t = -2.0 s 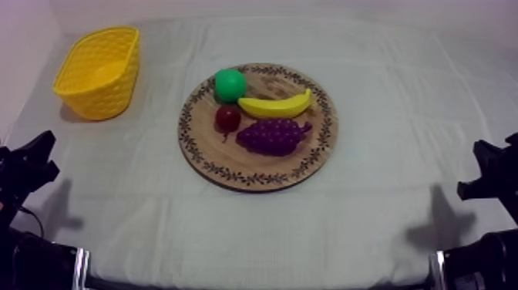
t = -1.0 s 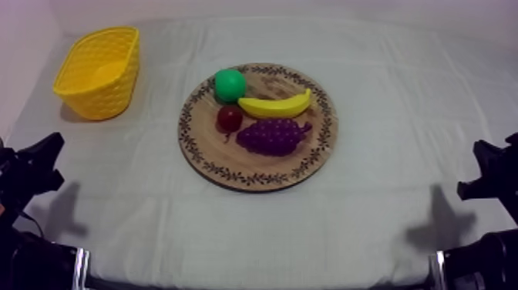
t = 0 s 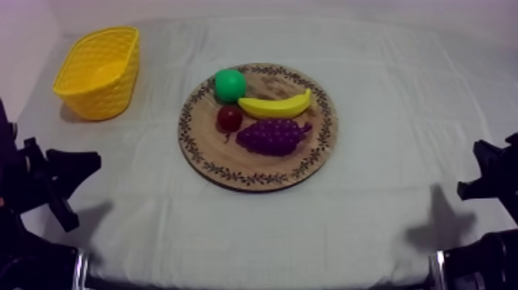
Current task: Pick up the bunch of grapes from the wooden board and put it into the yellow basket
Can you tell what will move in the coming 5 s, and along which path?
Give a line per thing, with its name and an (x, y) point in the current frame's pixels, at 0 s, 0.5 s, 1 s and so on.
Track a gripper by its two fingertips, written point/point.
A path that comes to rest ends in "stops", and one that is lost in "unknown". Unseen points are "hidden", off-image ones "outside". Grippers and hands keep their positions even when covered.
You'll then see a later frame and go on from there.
robot's left gripper: (99, 164)/(99, 164) (109, 127)/(109, 127) (160, 81)/(160, 81) (247, 84)/(247, 84) (281, 92)/(282, 93) (267, 78)/(277, 106) (264, 79)/(280, 127) (259, 96)/(275, 150) (265, 104)/(279, 151) (266, 107)/(280, 150) (262, 118)/(276, 155)

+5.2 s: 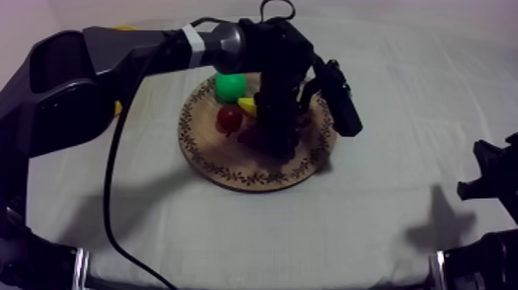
purple bunch of grapes: (274, 135) (270, 123) (265, 110) (253, 76) (218, 36) (151, 18) (89, 4) (62, 9) (68, 23) (84, 44) (99, 59)
robot's left gripper: (264, 121)/(276, 153) (261, 120)/(275, 151) (253, 97)/(270, 133) (242, 67)/(264, 108) (203, 34)/(230, 64) (136, 4)/(165, 18) (75, 6)/(104, 10) (50, 14)/(78, 13) (60, 29)/(88, 28) (75, 55)/(102, 55) (81, 64)/(109, 64)

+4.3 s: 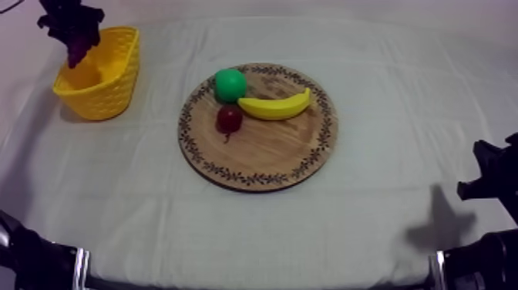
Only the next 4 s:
purple bunch of grapes: (79, 38) (93, 53) (108, 68) (113, 74) stops
robot's left gripper: (70, 44)/(98, 44) (80, 64)/(107, 64) (79, 66)/(111, 65) (74, 63)/(113, 61) (69, 53)/(99, 50) (54, 54)/(72, 52) (45, 70)/(50, 70) (47, 120)/(48, 120) (60, 152)/(60, 152)

